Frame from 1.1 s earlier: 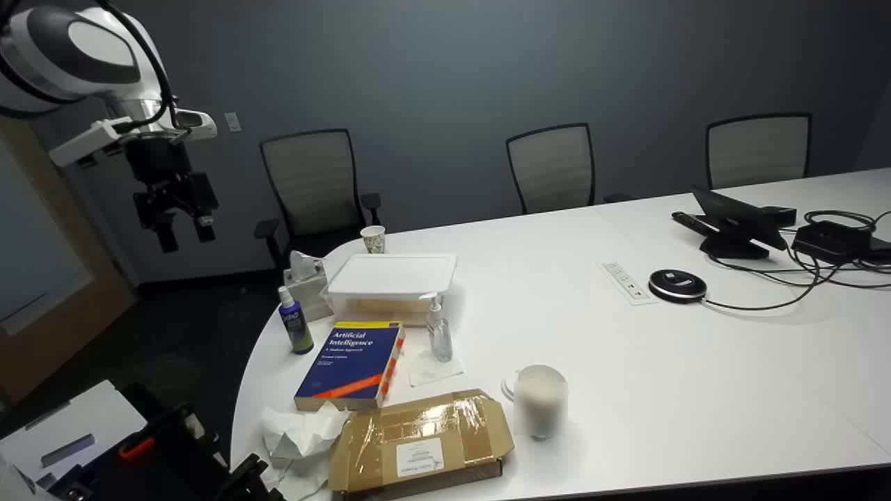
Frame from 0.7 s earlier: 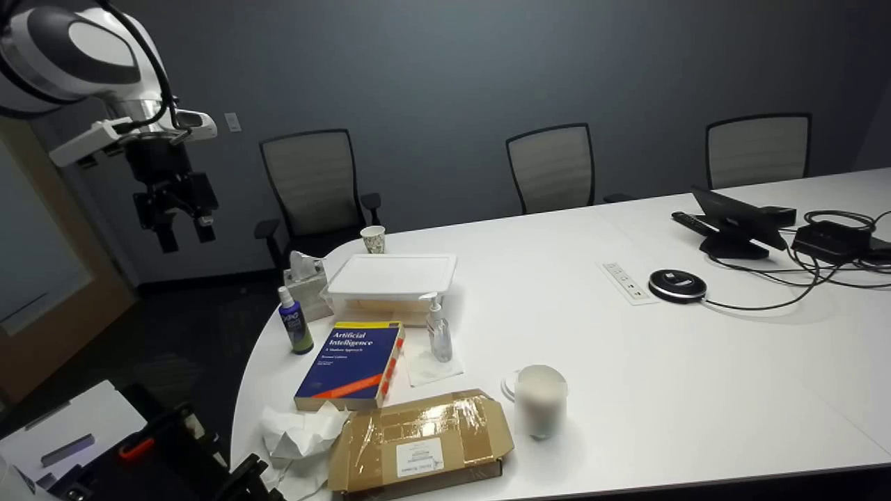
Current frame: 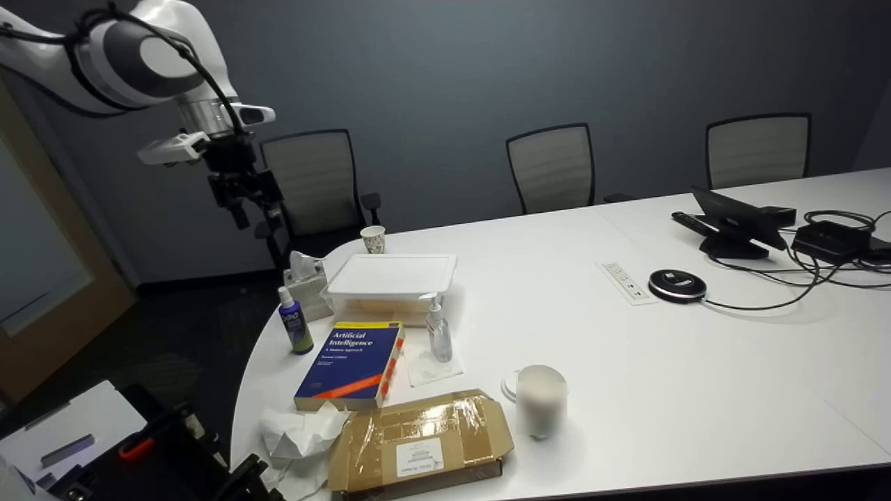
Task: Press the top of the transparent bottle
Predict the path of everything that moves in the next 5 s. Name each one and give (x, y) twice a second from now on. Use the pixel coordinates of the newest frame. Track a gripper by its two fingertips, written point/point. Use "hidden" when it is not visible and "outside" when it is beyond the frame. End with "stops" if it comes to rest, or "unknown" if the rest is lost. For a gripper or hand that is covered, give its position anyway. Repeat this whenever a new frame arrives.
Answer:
gripper: (277, 227)/(246, 227) (351, 219)/(327, 207) (396, 248)/(380, 228) (416, 276)/(405, 253) (435, 283)/(425, 261) (431, 286)/(428, 278) (431, 288)/(431, 288) stops

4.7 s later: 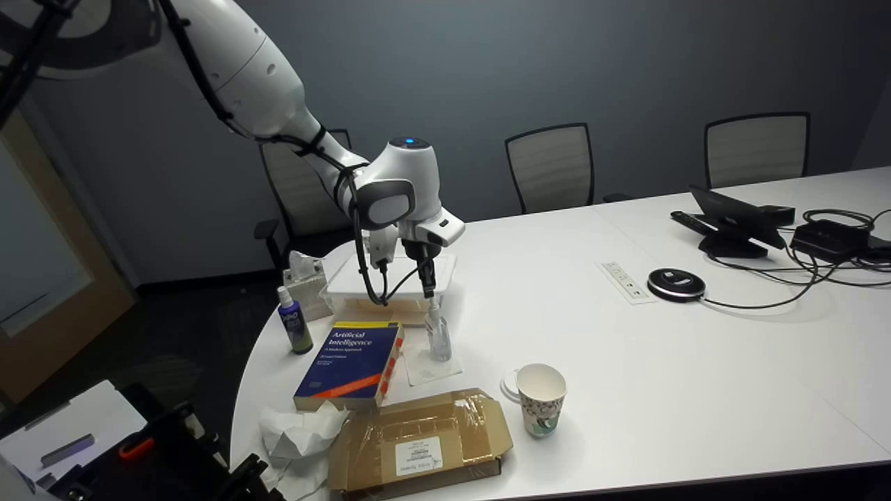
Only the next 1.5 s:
gripper: (430, 295)/(430, 295) (430, 293)/(430, 293) (434, 271)/(432, 266) (426, 244)/(420, 227)

